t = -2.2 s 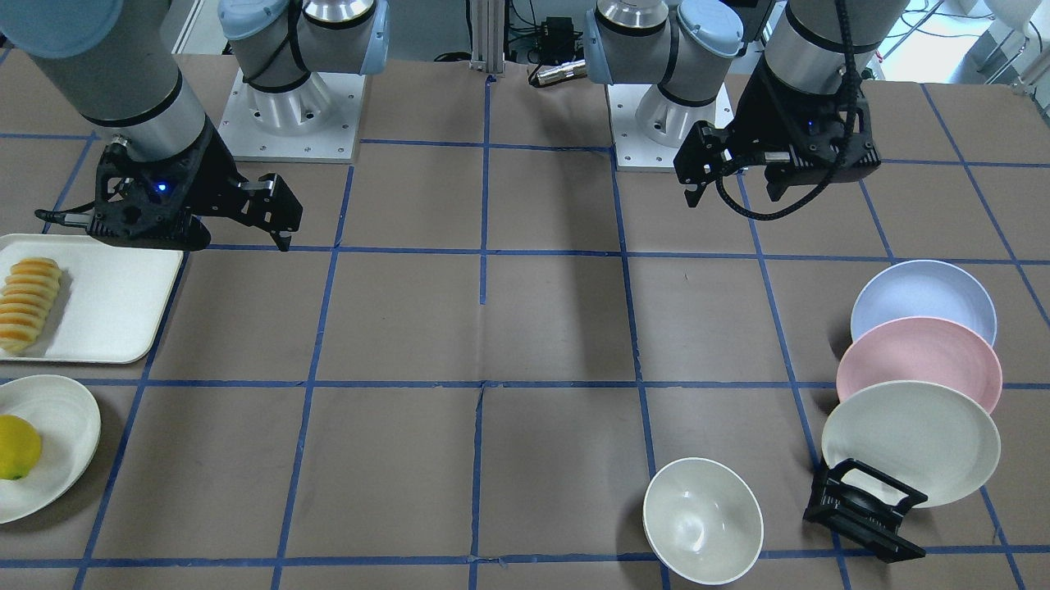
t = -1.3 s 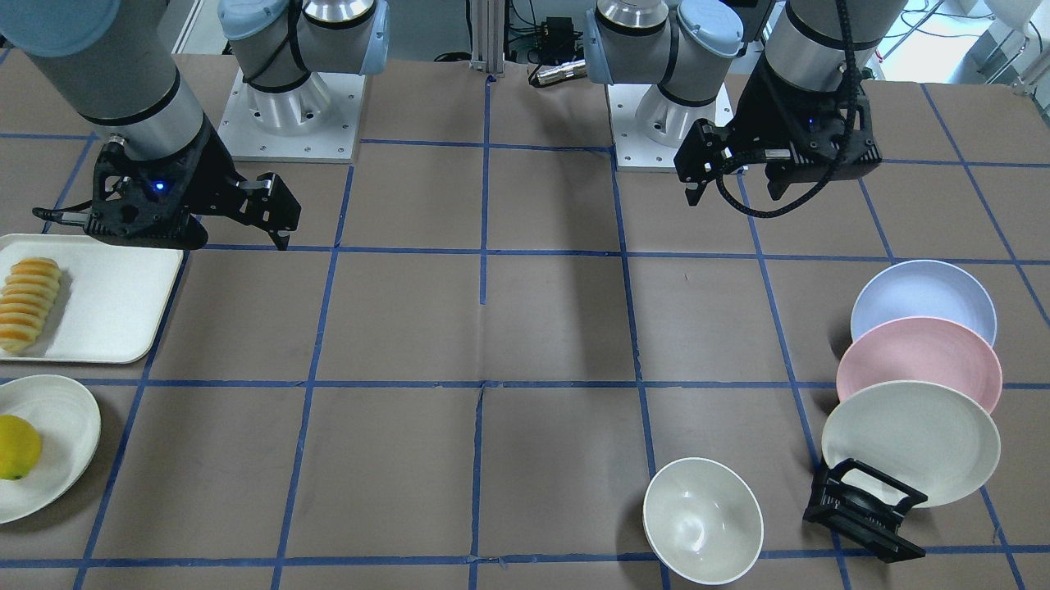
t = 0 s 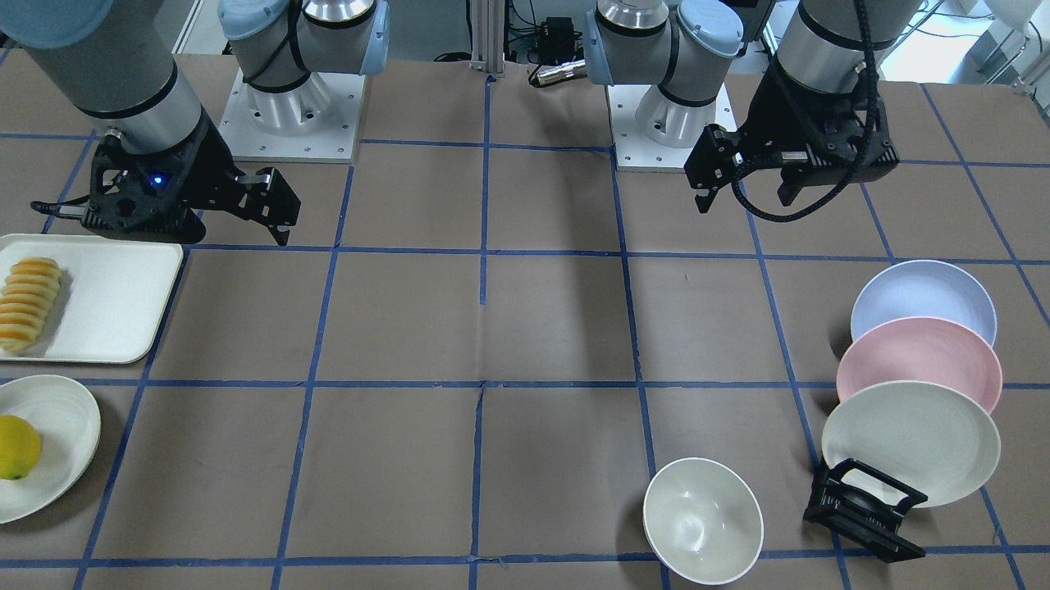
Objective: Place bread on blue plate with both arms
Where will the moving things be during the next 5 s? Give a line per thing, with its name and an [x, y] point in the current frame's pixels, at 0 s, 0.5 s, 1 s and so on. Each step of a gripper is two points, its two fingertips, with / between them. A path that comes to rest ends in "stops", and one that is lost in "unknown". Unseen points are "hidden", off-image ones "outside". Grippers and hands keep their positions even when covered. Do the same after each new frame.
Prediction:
robot's left gripper: [777, 201]/[702, 207] [834, 212]/[763, 226] [923, 211]/[865, 237] [1000, 205]/[949, 232] outside/[1011, 240] outside/[1028, 254] outside/[1011, 303] [1023, 317]/[988, 328] [1007, 312]/[975, 324] [986, 308]/[956, 320] [974, 313]/[954, 322]
robot's right gripper: [283, 240]/[205, 235] [282, 236]/[203, 231] [278, 242]/[200, 236] [213, 253]/[136, 244] [90, 252]/[21, 240] [11, 274]/outside [16, 285]/outside [27, 294]/outside [39, 297]/outside [50, 301]/outside [40, 309]/outside

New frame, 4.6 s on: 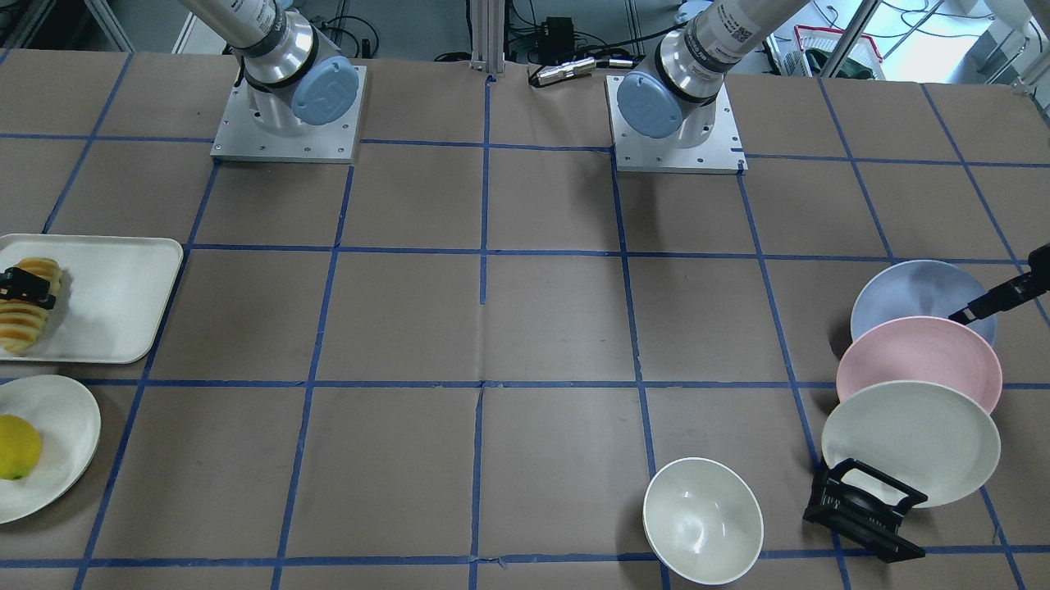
striped bread loaf: [26, 303] [18, 303] [11, 304] [5, 298] [2, 284] [50, 299] [106, 314] [153, 306] [199, 306] [238, 305] [273, 305]
blue plate: [924, 310] [925, 310] [935, 309] [947, 281] [962, 227] [891, 263] [792, 319] [649, 368] [527, 390] [482, 392] [460, 394]
robot's left gripper: [984, 308]/[955, 321] [971, 315]/[956, 322] [973, 314]/[971, 315] [994, 297]/[992, 297] [1015, 231]/[1013, 231] [990, 228]/[989, 229] [866, 301]/[864, 302] [706, 363]/[704, 364] [583, 386]/[581, 386] [529, 381]/[527, 382] [513, 392]/[504, 395]
robot's right gripper: [50, 303]/outside [40, 310]/outside [28, 315]/[2, 315] [1, 312]/outside outside [13, 314]/[2, 314] [113, 327]/[102, 327] [162, 318]/[152, 317] [209, 317]/[200, 316] [246, 310]/[237, 310] [270, 315]/[261, 314]

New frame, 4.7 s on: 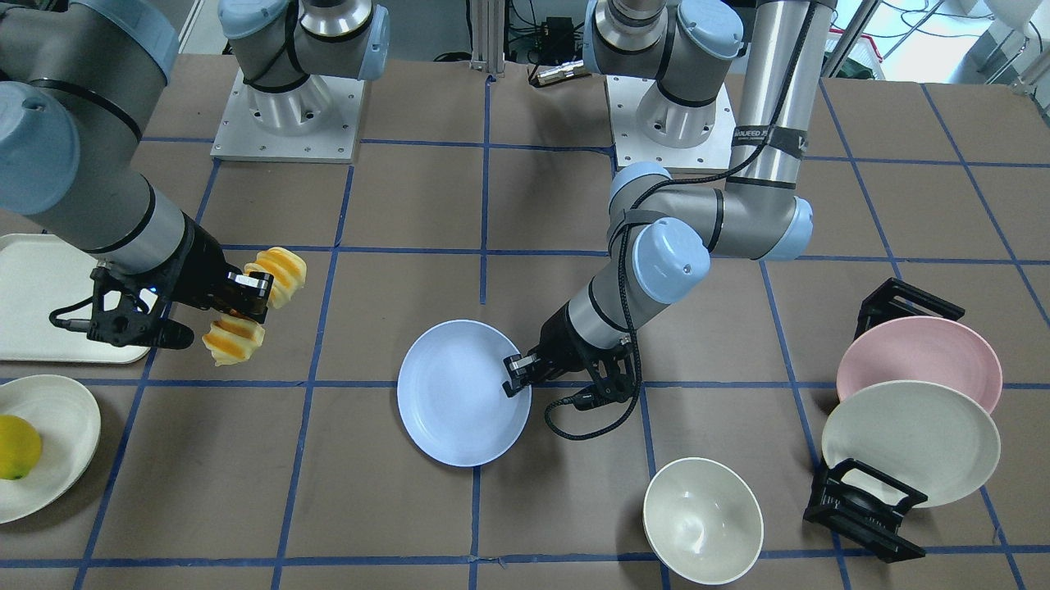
striped bread loaf: [256, 305] [287, 306] [320, 308] [382, 340] [444, 371] [447, 379] [434, 384] [425, 387] stops
robot's left gripper: [515, 389]/[513, 389] [519, 392]/[502, 398] [588, 400]/[546, 422] [660, 392]/[612, 414] [731, 344]/[671, 363] [772, 285]/[704, 298] [780, 244]/[707, 251] [776, 228]/[703, 232] [771, 222]/[700, 227] stops
robot's right gripper: [262, 314]/[253, 313] [278, 313]/[269, 312] [322, 318]/[313, 317] [397, 361]/[388, 361] [456, 379]/[447, 380] [444, 386]/[435, 387] [451, 382]/[421, 384] [462, 391]/[398, 393] [408, 363]/[331, 363] [328, 211]/[240, 212] [315, 192]/[231, 192]

